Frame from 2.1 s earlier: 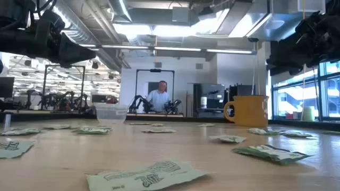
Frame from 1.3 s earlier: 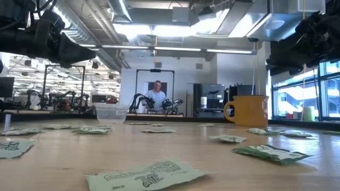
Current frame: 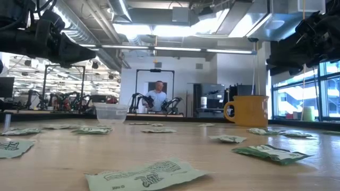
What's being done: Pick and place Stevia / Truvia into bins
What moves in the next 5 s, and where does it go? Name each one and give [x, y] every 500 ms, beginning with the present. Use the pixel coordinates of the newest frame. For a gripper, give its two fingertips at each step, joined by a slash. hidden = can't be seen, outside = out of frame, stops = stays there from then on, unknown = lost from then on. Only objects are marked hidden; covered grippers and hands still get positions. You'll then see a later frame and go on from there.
pale green sweetener packet: [98, 128] [98, 128] [98, 128] [98, 128] [98, 128] [98, 128] [98, 128] [98, 128] [98, 128] [98, 127] [102, 117]
robot's left gripper: [96, 57]/[96, 56] [96, 57]/[96, 56] [96, 57]/[96, 56] [96, 57]/[96, 56] [96, 57]/[96, 57] [99, 46]/[98, 44] [120, 58]/[120, 57] [116, 106]/[114, 105] [105, 127]/[102, 128] [101, 129]/[100, 129] [112, 105]/[112, 105]
robot's right gripper: [270, 58]/[267, 62] [270, 58]/[267, 62] [270, 58]/[267, 62] [270, 58]/[267, 62] [270, 58]/[267, 61] [269, 50]/[266, 54] [268, 47]/[265, 50] stops

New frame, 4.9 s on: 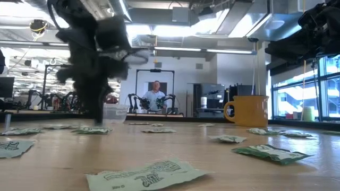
pale green sweetener packet: [97, 125] [121, 84] [117, 95] [113, 107] [109, 119] stops
pale green sweetener packet: [140, 124] [140, 124] [140, 124] [140, 124] [140, 124] [140, 124] [140, 124] [140, 124] [139, 123] [139, 103] [127, 94]
robot's left gripper: [103, 120]/[103, 120] [120, 77]/[120, 77] [114, 96]/[114, 96] [112, 106]/[112, 107] [132, 90]/[134, 91] [143, 104]/[141, 105] [140, 115]/[140, 116] [133, 123]/[133, 125] [131, 127]/[131, 127] [142, 99]/[142, 99] [119, 92]/[119, 92]

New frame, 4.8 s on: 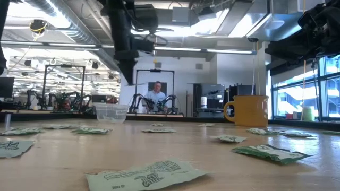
pale green sweetener packet: [137, 84] [114, 108] [113, 112] [112, 117] stops
pale green sweetener packet: [59, 127] [59, 127] [59, 127] [59, 127] [59, 127] [59, 127] [61, 126] [90, 105] [109, 98] [109, 112] [110, 117]
robot's left gripper: [129, 84]/[129, 84] [110, 103]/[110, 103] [109, 104]/[110, 105] [110, 92]/[111, 93] [97, 95]/[95, 94] [74, 123]/[73, 123] [74, 128]/[74, 128] [94, 105]/[94, 105] [117, 91]/[117, 91] [115, 108]/[116, 108] [118, 98]/[119, 98]

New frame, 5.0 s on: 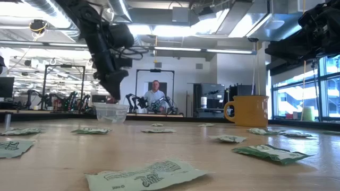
pale green sweetener packet: [157, 125] [157, 125] [157, 125] [158, 124] [159, 123] [159, 123] [158, 115] [144, 97] [122, 94] [112, 107] [110, 113]
robot's left gripper: [118, 98]/[119, 98] [147, 87]/[147, 87] [158, 113]/[158, 114] [157, 121]/[157, 122] [153, 130]/[153, 131] [153, 130]/[153, 130] [155, 117]/[155, 117] [144, 88]/[144, 88] [117, 96]/[117, 96] [111, 104]/[111, 104] [117, 97]/[118, 98]

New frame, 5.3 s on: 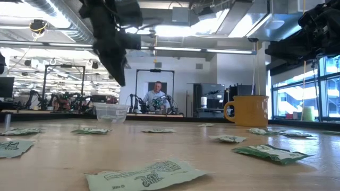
green and white sweetener packet: [22, 132] [22, 132] [22, 132] [22, 131] [30, 125] [109, 86] [109, 99] [109, 112] [110, 115] stops
robot's left gripper: [123, 85]/[122, 85] [79, 90]/[75, 88] [45, 121]/[37, 122] [31, 137]/[27, 138] [47, 117]/[46, 117] [110, 81]/[110, 81] [112, 94]/[112, 94] [109, 103]/[110, 104] [125, 83]/[126, 84] [127, 85]/[121, 84] [91, 121]/[84, 122]

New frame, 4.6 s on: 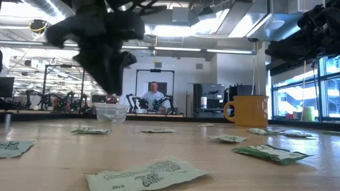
green and white sweetener packet: [91, 131] [92, 131] [92, 130] [107, 101] [117, 86] [112, 104] [111, 113] stops
robot's left gripper: [119, 97]/[111, 96] [92, 121]/[86, 122] [82, 139]/[78, 140] [92, 105]/[92, 105] [113, 81]/[113, 81] [107, 103]/[107, 103] [106, 101]/[107, 102] [134, 61]/[136, 59] [128, 44]/[127, 40] [140, 70]/[137, 68] [154, 110]/[152, 110]
robot's right gripper: [268, 48]/[266, 52] [268, 48]/[266, 52] [268, 48]/[266, 52] [268, 48]/[266, 52] [268, 48]/[266, 52] [268, 48]/[266, 52] [268, 48]/[266, 52] [264, 42]/[262, 45] [242, 41]/[240, 44] [235, 58]/[234, 60] [235, 60]/[234, 62]

